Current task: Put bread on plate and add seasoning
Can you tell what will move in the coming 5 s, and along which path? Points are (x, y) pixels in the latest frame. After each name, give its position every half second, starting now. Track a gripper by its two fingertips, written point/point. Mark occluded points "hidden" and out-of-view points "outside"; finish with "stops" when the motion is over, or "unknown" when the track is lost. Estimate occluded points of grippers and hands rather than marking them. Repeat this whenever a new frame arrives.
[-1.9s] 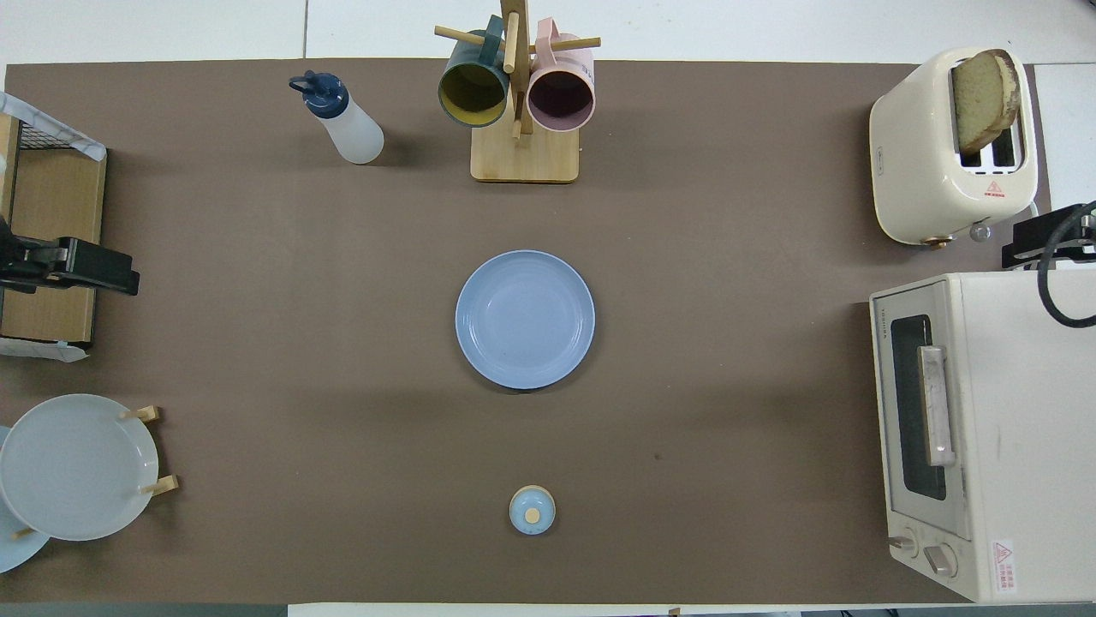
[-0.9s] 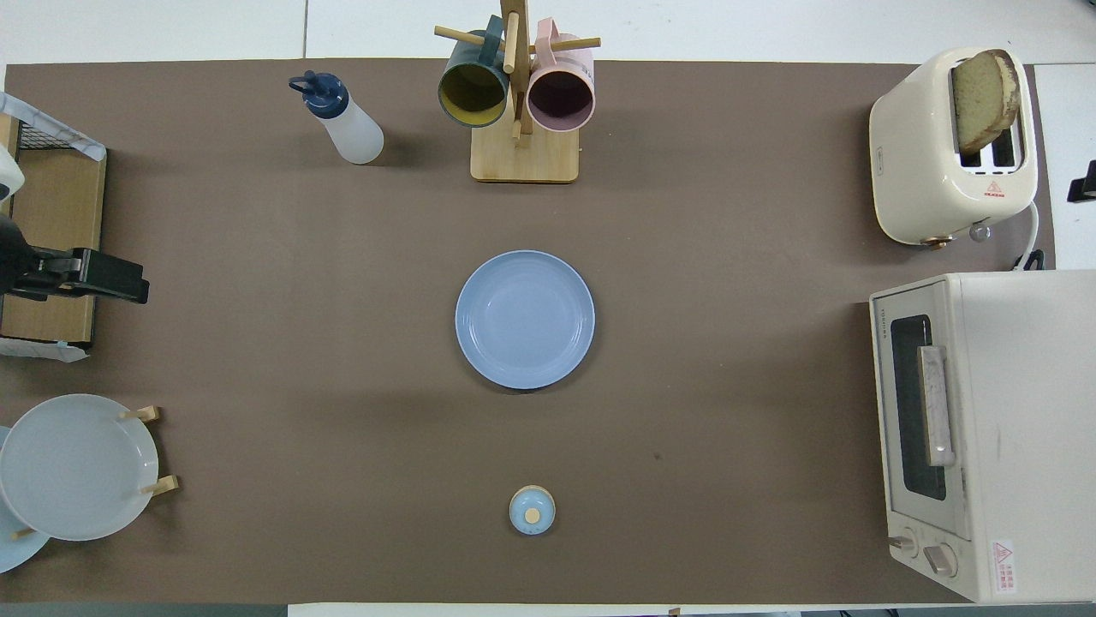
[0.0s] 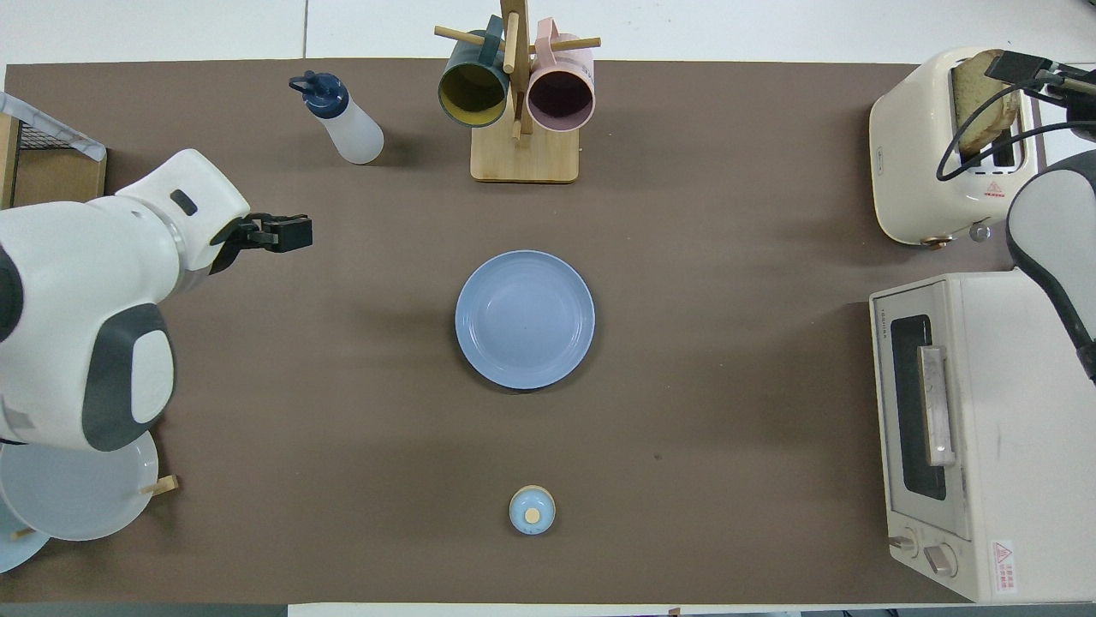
slice of bread: (981, 105) (981, 105) (981, 105) (993, 100) (921, 109) (778, 171) (601, 241) (522, 303) (506, 326) (536, 329) (544, 334)
seasoning bottle with blue cap: (344, 122) (344, 122) (344, 122) (344, 122) (344, 122) (344, 122) (344, 122) (344, 122) (344, 122) (334, 116) (306, 105)
robot's left gripper: (298, 216)/(224, 210) (346, 192)/(281, 187) (377, 186)/(316, 184) (380, 159)/(319, 159) (382, 131)/(321, 133) (378, 117)/(316, 119) (377, 119)/(315, 121) (372, 117)/(311, 122) (371, 117)/(313, 122) (352, 114)/(318, 117) (327, 102)/(297, 105)
robot's right gripper: (1052, 88)/(990, 65) (1018, 93)/(965, 77) (1003, 106)/(960, 103) (1010, 99)/(1001, 99) (954, 91)/(946, 93) (798, 159)/(791, 159) (606, 234)/(599, 234) (528, 297)/(522, 297) (512, 325)/(506, 325) (566, 332)/(560, 331) (585, 341)/(555, 336)

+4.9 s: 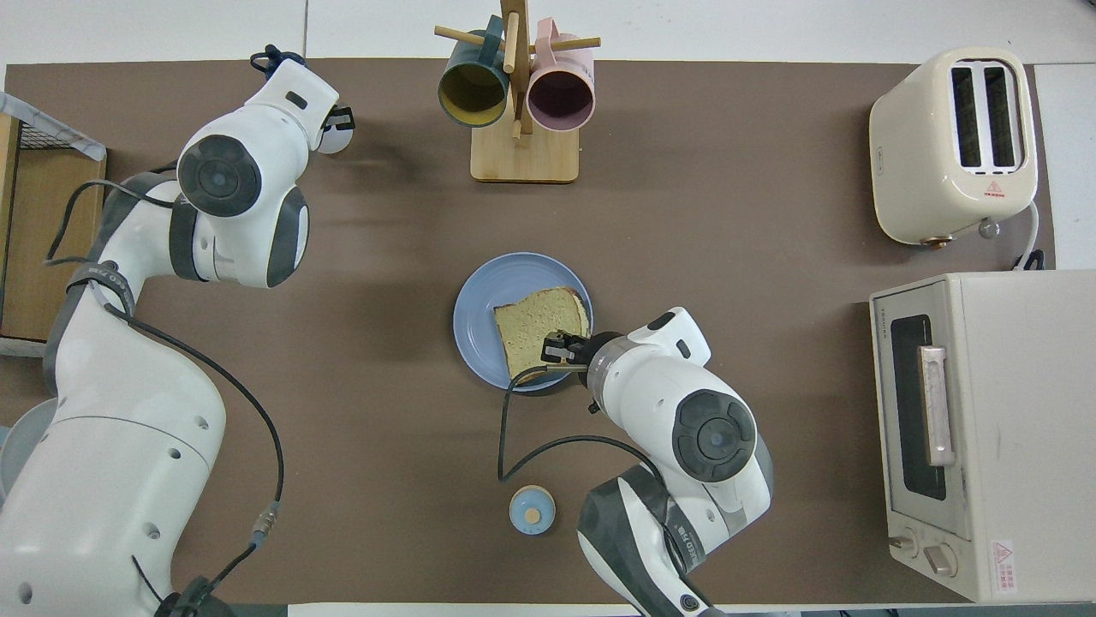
seasoning bottle with blue cap: (310, 105) (288, 106) (304, 184) (329, 306) (372, 354) (374, 358) (380, 363) stops
robot's left gripper: (326, 104)/(296, 108) (304, 107)/(270, 98) (308, 208)/(283, 182) (320, 330)/(308, 294) (361, 382)/(355, 345) (360, 383)/(354, 346) (369, 388)/(363, 351) stops
robot's right gripper: (580, 340)/(560, 337) (607, 327)/(547, 315) (630, 301)/(563, 281) (601, 304)/(536, 260) (490, 342)/(430, 312) (454, 343)/(420, 329) (431, 341)/(402, 329) (419, 339)/(411, 336) (427, 327)/(421, 324) (448, 305)/(442, 302) (535, 299)/(479, 263)

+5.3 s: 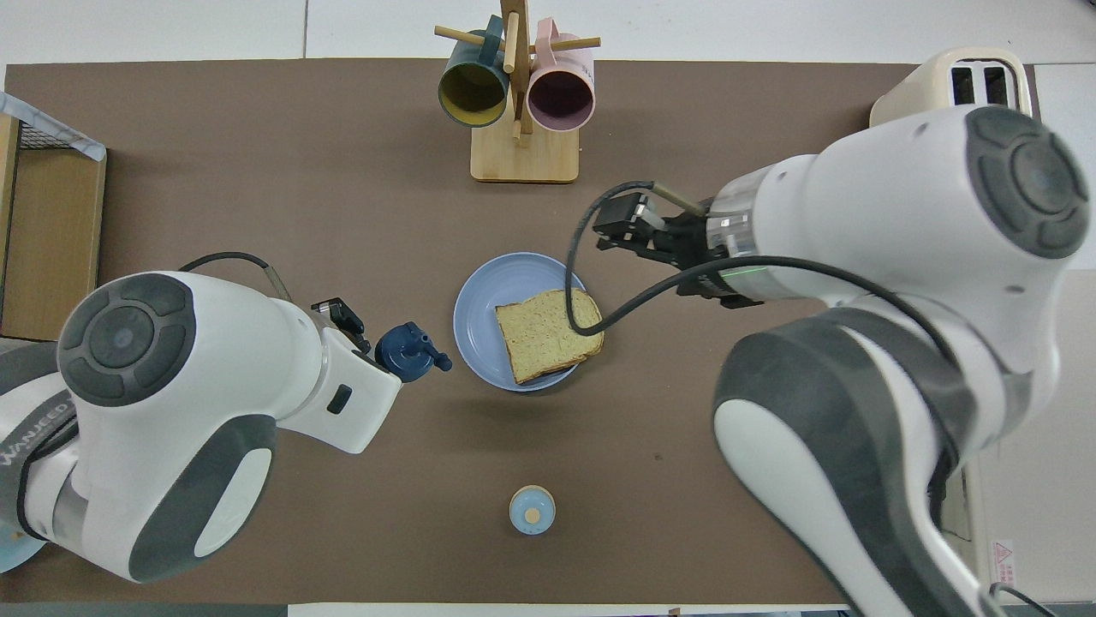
seasoning bottle with blue cap: (387, 360) (422, 372) (431, 367) (426, 338) (430, 299) (427, 283) (448, 289) (444, 285) (432, 275) (448, 285) (484, 312)
robot's left gripper: (378, 389)/(369, 353) (400, 393)/(391, 357) (405, 377)/(398, 342) (413, 345)/(411, 311) (413, 306)/(416, 273) (408, 289)/(418, 258) (430, 291)/(446, 263) (461, 315)/(478, 288) (402, 271)/(415, 242) (437, 289)/(451, 261) (475, 318)/(492, 291)
robot's right gripper: (676, 283)/(605, 241) (953, 300)/(865, 271) (1049, 298)/(958, 277) (1069, 289)/(977, 269) (1093, 292)/(1000, 272) outside/(1017, 275) stops

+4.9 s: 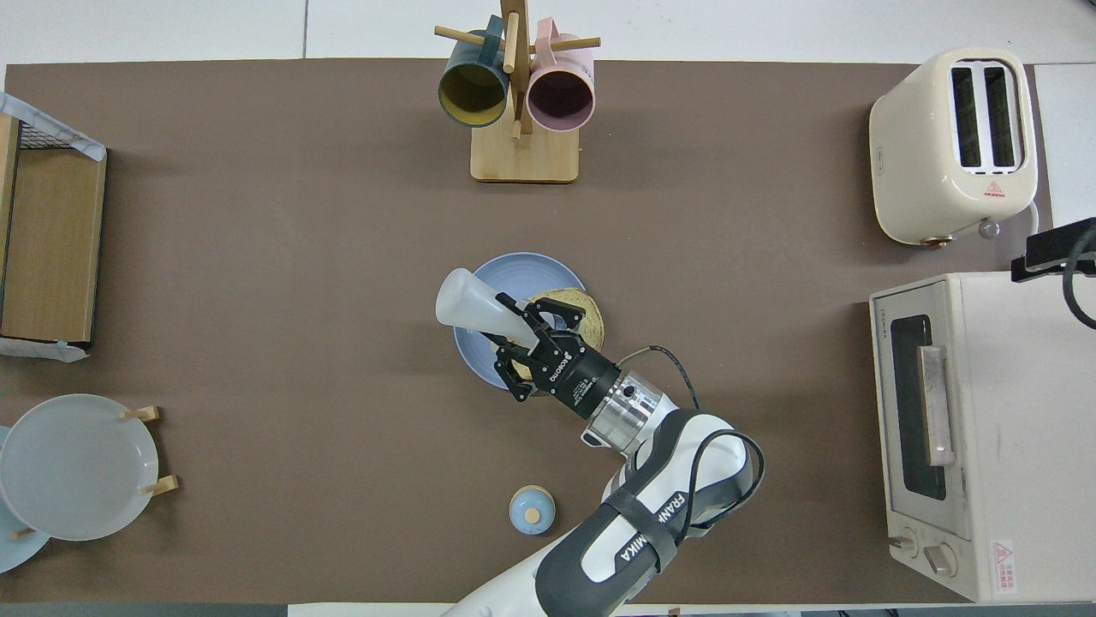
seasoning bottle with blue cap: (491, 319) (449, 278) (437, 263) (474, 308) (444, 310) hidden (304, 155) (325, 130) (349, 131) stops
robot's left gripper: (478, 320)/(495, 293) (429, 278)/(443, 250) (415, 264)/(428, 235) (462, 316)/(473, 286) (387, 318)/(373, 282) (317, 249)/(284, 220) (303, 161)/(267, 149) (342, 129)/(310, 123) (367, 138)/(338, 131) (368, 142)/(331, 132) (378, 153)/(318, 137)

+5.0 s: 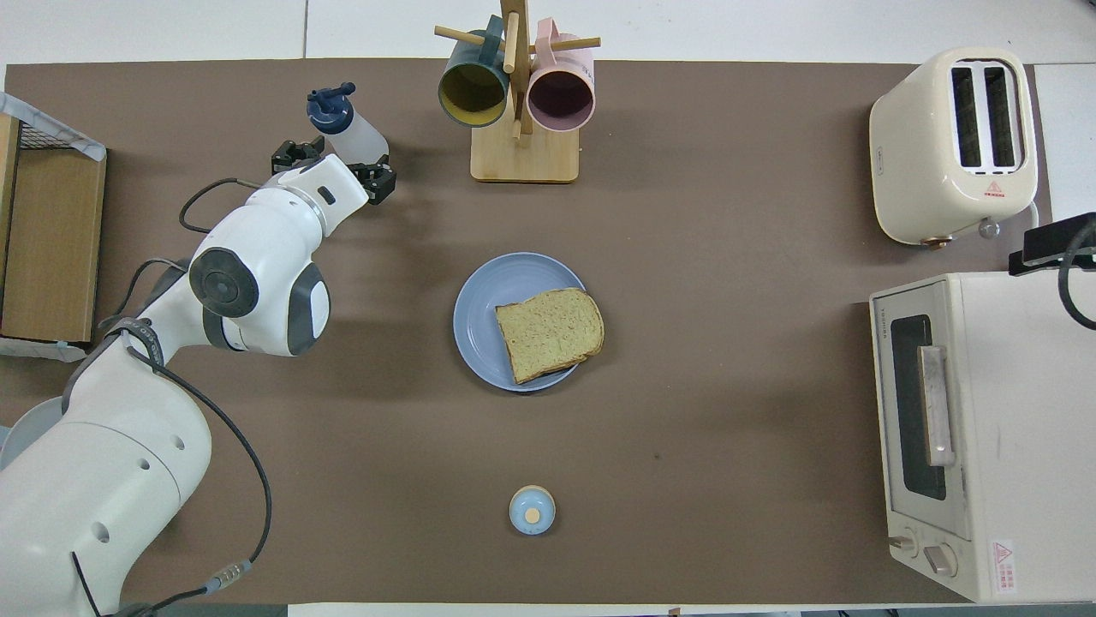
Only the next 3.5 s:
robot's left gripper: (378, 153)/(318, 137) (374, 154)/(315, 138) (367, 196)/(306, 179) (366, 256)/(289, 238) (261, 284)/(168, 263) (222, 286)/(125, 266) (127, 286)/(27, 281) (151, 275)/(58, 271)

